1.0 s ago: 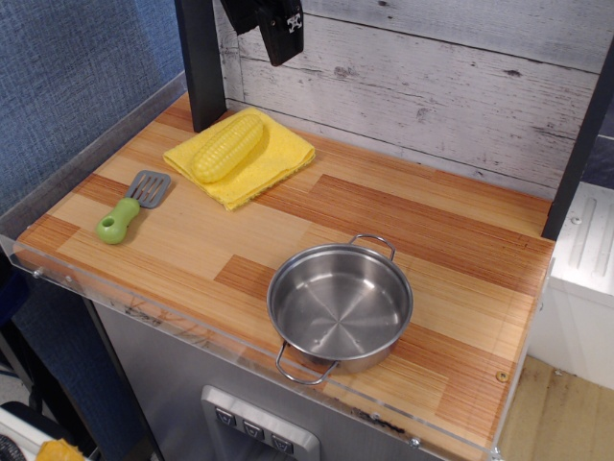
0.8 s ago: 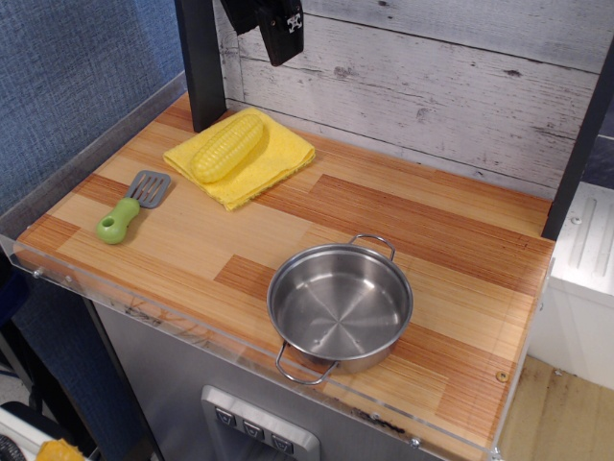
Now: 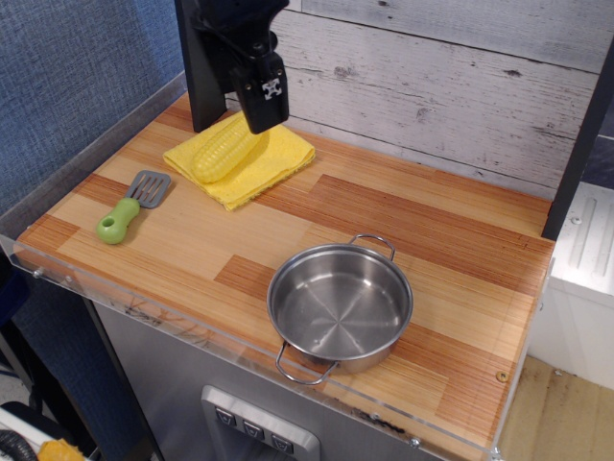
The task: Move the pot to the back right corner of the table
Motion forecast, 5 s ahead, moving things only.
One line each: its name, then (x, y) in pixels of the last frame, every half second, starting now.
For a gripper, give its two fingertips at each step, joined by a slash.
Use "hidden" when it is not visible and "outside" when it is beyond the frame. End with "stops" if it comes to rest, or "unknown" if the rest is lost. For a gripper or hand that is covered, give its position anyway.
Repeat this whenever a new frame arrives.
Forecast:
steel pot: (340, 308) (340, 308) (340, 308) (340, 308) (340, 308) (340, 308) (338, 308) (342, 293) (330, 214) (399, 171) (439, 193)
black robot gripper: (224, 92)/(266, 128) (229, 159)/(282, 189) (263, 246)/(331, 269) (232, 263)/(297, 283) (220, 271)/(282, 289) (250, 291)/(298, 309) (272, 299)/(285, 304) (273, 277)/(288, 284) (264, 199)/(278, 206) (338, 154)/(350, 159) (386, 168)/(397, 174)

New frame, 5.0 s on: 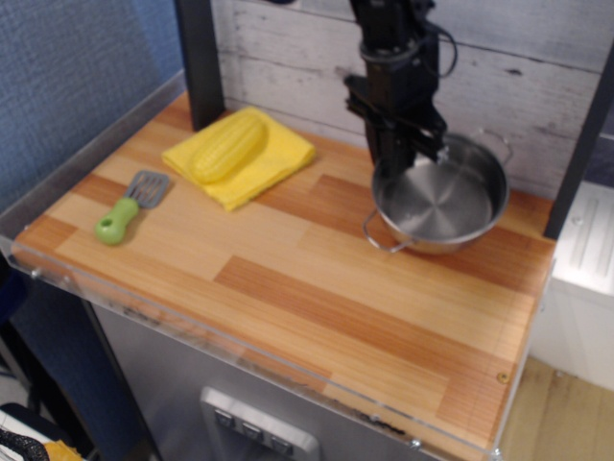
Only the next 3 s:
steel pot: (439, 193) (442, 219) (440, 226) stops
black robot gripper: (386, 168)/(397, 174) (386, 195)/(398, 202) (375, 192)/(406, 215) (375, 166)/(416, 199) (380, 83)/(417, 118) (354, 19)/(396, 59) (348, 6)/(391, 47)

